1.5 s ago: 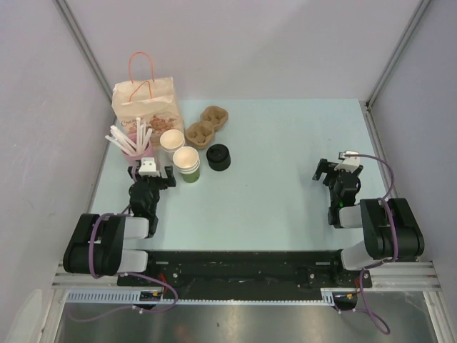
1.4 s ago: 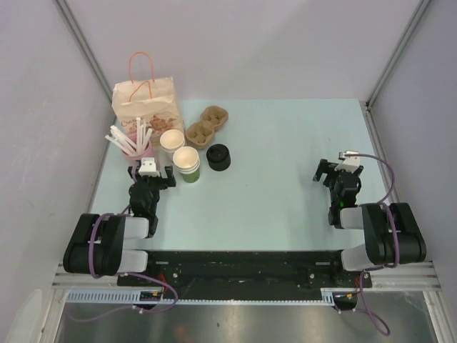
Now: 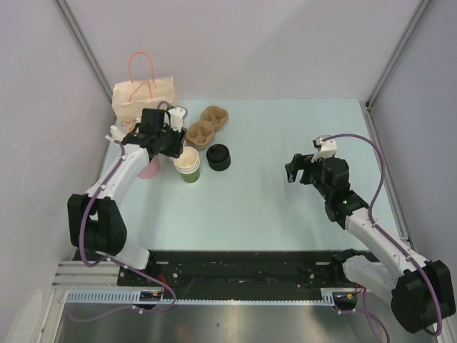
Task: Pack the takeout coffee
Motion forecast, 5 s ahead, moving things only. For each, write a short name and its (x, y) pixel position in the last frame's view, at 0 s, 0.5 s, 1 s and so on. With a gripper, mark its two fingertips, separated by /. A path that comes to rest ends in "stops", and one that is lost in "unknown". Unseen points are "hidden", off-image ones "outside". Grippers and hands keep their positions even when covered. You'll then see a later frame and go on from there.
green paper cup: (187, 161) (187, 159) (186, 156) (189, 160) (188, 158) (179, 144) (180, 143) (211, 141) (293, 133) (304, 164) (300, 164)
robot's left gripper: (173, 147)/(182, 151) (178, 152)/(178, 152) (177, 149)/(177, 149) (178, 152)/(178, 152) (177, 153)/(177, 153) (167, 136)/(167, 136) (169, 135)/(169, 135) (163, 132)/(183, 142) (171, 133)/(182, 139) stops
robot's right gripper: (286, 165)/(308, 163) (287, 167)/(308, 165) (277, 168)/(296, 166) (219, 155)/(228, 155) (209, 165)/(213, 167) (205, 140)/(222, 140) (188, 137)/(203, 133) (217, 134)/(217, 134) (321, 141)/(321, 141) (316, 163)/(316, 163) (305, 163)/(317, 165)

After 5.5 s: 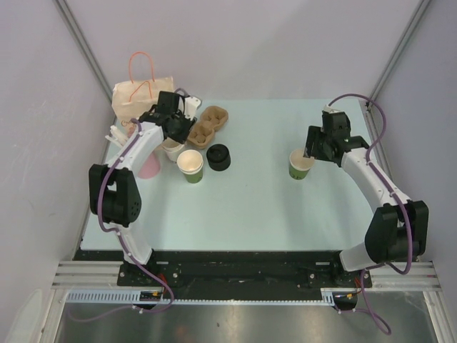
white paper cup: (173, 144) (173, 144) (173, 144) (173, 144) (173, 144) (174, 144) (175, 144) (176, 144) (176, 143) (174, 133) (180, 126)
robot's left gripper: (179, 135)/(186, 139) (182, 139)/(184, 140) (179, 142)/(179, 142) (178, 138)/(178, 138) (181, 139)/(181, 139) (184, 141)/(184, 141) (185, 142)/(185, 142) (186, 142)/(186, 142) (185, 138)/(185, 138) (176, 127)/(176, 127) (181, 116)/(181, 116)
robot's right gripper: (307, 154)/(323, 156) (310, 154)/(327, 157) (297, 151)/(314, 153) (260, 141)/(275, 142) (204, 134)/(211, 137) (189, 128)/(192, 130) (188, 136)/(191, 138) (189, 141)/(191, 142) (189, 142)/(191, 143) (190, 142)/(193, 143) (196, 133)/(204, 135)

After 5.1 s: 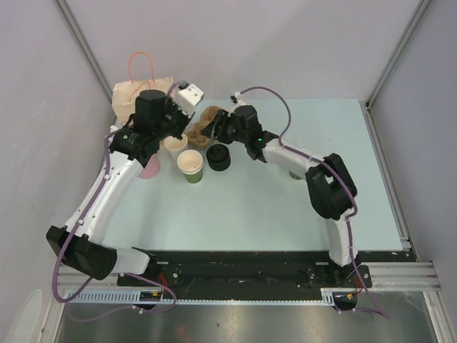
white paper cup: (181, 125) (245, 155) (250, 165) stops
black cup lid: (218, 154) hidden hidden hidden (218, 154) (218, 154) (218, 154) (218, 154) (218, 152) (218, 144) (244, 151)
robot's left gripper: (188, 119)/(188, 119) (249, 159)/(249, 159) (259, 168)/(259, 168) (257, 161)/(263, 177) (225, 127)/(234, 137) (210, 140)/(217, 143) (206, 145)/(211, 148) (209, 151)/(212, 152) (211, 149)/(211, 149) (211, 141)/(211, 141) (238, 144)/(238, 144)
robot's right gripper: (202, 131)/(210, 134) (288, 108)/(300, 112) (302, 128)/(315, 133) (301, 130)/(314, 134) (298, 135)/(311, 140) (294, 142)/(306, 145) (293, 142)/(306, 145) (293, 142)/(306, 145) (294, 142)/(307, 146) (293, 142)/(306, 145) (280, 145)/(292, 147)

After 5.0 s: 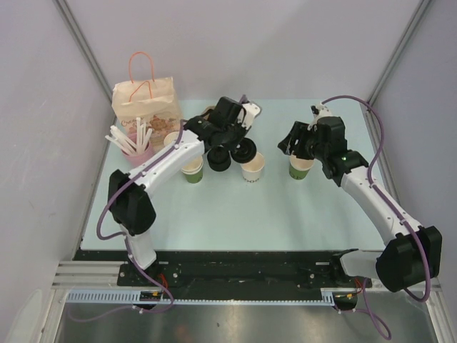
black cup lid: (243, 151) (249, 158) (252, 160) (252, 161) (252, 162) (254, 164) (254, 164) (254, 164) (254, 165) (256, 169) (254, 169)
robot's left gripper: (236, 143)/(236, 143) (243, 151)/(243, 151) (247, 153)/(247, 153) (248, 154)/(248, 154) (247, 154)/(248, 155) (246, 153)/(252, 158) (248, 156)/(252, 159) (249, 158)/(251, 160) (249, 158)/(251, 160) (247, 159)/(254, 164) (245, 151)/(254, 159)
robot's right gripper: (280, 145)/(292, 147) (270, 148)/(282, 151) (263, 152)/(273, 154) (259, 154)/(266, 156) (258, 155)/(264, 157) (259, 153)/(267, 153) (260, 157)/(264, 157) (265, 159)/(265, 159) (264, 159)/(264, 159) (264, 161)/(265, 161) (261, 158)/(266, 158)

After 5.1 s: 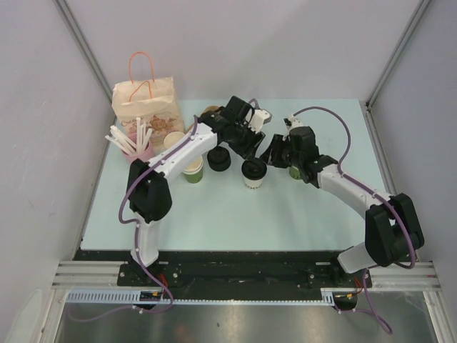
black cup lid: (218, 156) (218, 156) (218, 156) (218, 156) (218, 156) (219, 159) (220, 159) (223, 145) (232, 135) (251, 143) (266, 149)
robot's left gripper: (244, 150)/(253, 157) (214, 133)/(223, 146) (219, 138)/(223, 148) (219, 147)/(220, 154) (220, 146)/(221, 152) (220, 152)/(220, 152) (219, 152)/(219, 152) (217, 143)/(217, 143) (231, 128)/(231, 128) (260, 139)/(260, 139) (263, 141)/(263, 141)
robot's right gripper: (261, 157)/(267, 158) (263, 160)/(275, 159) (262, 166)/(275, 164) (263, 169)/(275, 167) (264, 170)/(275, 169) (264, 170)/(275, 169) (264, 170)/(275, 169) (266, 165)/(277, 164) (310, 151)/(322, 154) (313, 160)/(319, 162) (312, 164)/(312, 164)

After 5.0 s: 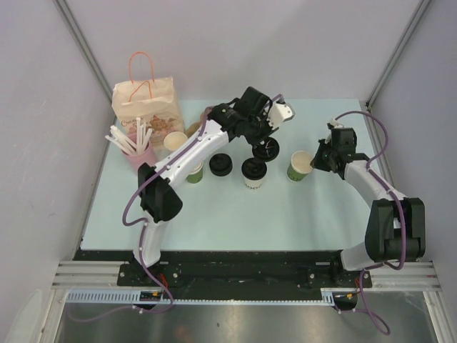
green paper cup: (301, 166) (291, 178) (288, 181) stops
black cup lid: (266, 149) (270, 156) (274, 164) (286, 175) stops
robot's left gripper: (263, 140)/(263, 140) (269, 147)/(269, 147) (269, 154)/(269, 154) (287, 163)/(287, 163) (288, 168)/(288, 168) (287, 167)/(287, 167) (287, 167)/(288, 169) (283, 163)/(285, 169) (286, 161)/(289, 167) (284, 163)/(285, 166) (284, 168)/(284, 168)
robot's right gripper: (312, 163)/(312, 163) (302, 176)/(302, 176) (295, 173)/(306, 175) (322, 170)/(333, 174) (319, 172)/(331, 177) (319, 173)/(330, 177) (317, 174)/(328, 178) (311, 171)/(319, 174) (296, 170)/(303, 170) (295, 172)/(299, 173) (297, 173)/(298, 173)

